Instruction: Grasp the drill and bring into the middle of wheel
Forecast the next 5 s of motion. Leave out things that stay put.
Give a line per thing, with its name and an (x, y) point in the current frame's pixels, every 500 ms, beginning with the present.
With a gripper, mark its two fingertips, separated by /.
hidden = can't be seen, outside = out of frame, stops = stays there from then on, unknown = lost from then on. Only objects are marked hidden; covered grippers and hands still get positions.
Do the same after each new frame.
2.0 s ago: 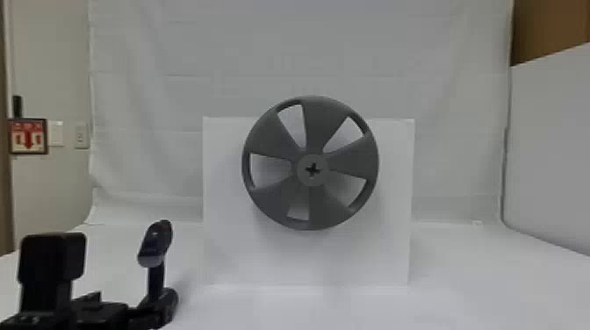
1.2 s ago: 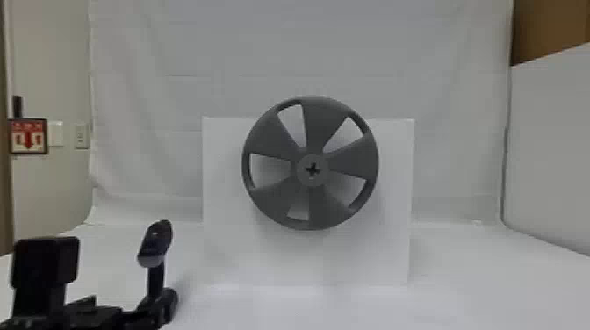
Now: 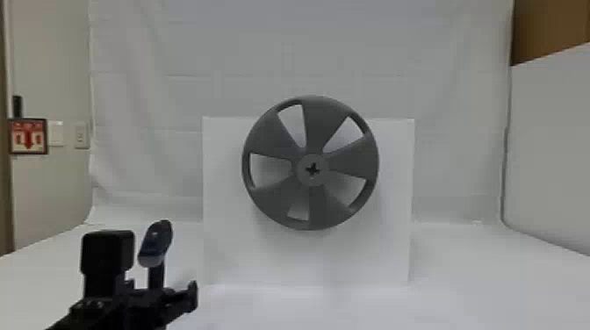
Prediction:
dark blue cordless drill: (158, 274) (158, 274) (158, 274) (158, 274) (158, 274) (159, 273) (162, 272) (164, 268) (155, 254) (159, 235) (198, 227)
robot's left gripper: (139, 282)/(195, 283) (144, 277)/(199, 276) (146, 277)/(200, 274) (138, 280)/(192, 276) (137, 276)/(189, 272) (144, 273)/(184, 270) (160, 270)/(173, 269) (160, 268)/(173, 267) (149, 255)/(162, 254) (155, 231)/(169, 231) (194, 223)/(209, 224)

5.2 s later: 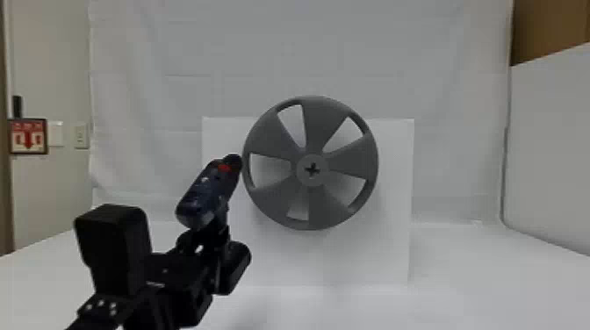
dark blue cordless drill: (214, 224) (254, 230) (294, 237) (296, 234) (297, 230) (294, 229) (290, 227) (288, 226) (288, 226) (288, 227) (284, 231)
robot's left gripper: (214, 224)/(229, 226) (262, 236)/(276, 239) (294, 236)/(309, 240) (303, 228)/(317, 231) (297, 228)/(311, 231) (288, 229)/(301, 231) (287, 227)/(300, 229) (287, 226)/(300, 228) (286, 225)/(299, 227) (288, 226)/(301, 228) (291, 229)/(305, 232)

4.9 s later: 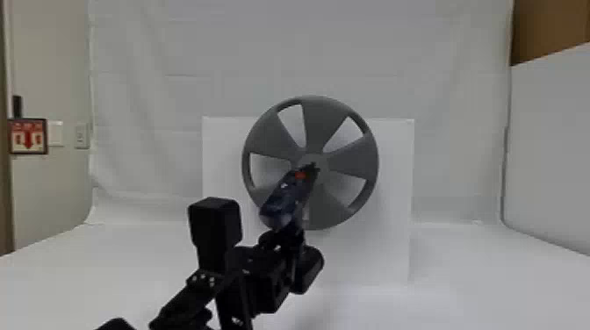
dark blue cordless drill: (291, 230) (254, 239) (230, 249) (224, 261) (219, 273) (215, 277) stops
robot's left gripper: (291, 228)/(304, 231) (254, 231)/(267, 233) (226, 249)/(239, 250) (218, 265)/(231, 266) (215, 275)/(227, 275) (208, 276)/(226, 276) (198, 278)/(233, 278) (186, 279)/(240, 280) (182, 271)/(232, 277) (137, 264)/(183, 277) (62, 248)/(122, 254)

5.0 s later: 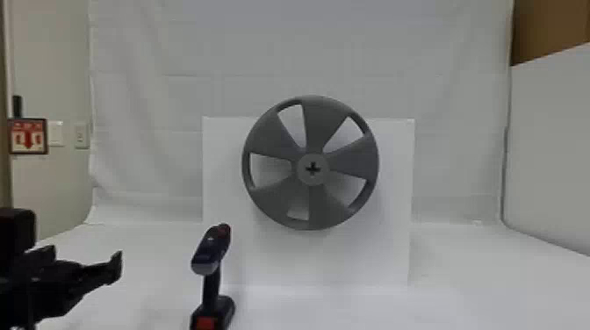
robot's left gripper: (62, 248)/(122, 254) (66, 250)/(127, 252) (61, 258)/(123, 260) (61, 262)/(123, 264) (60, 265)/(122, 267) (63, 264)/(125, 266) stops

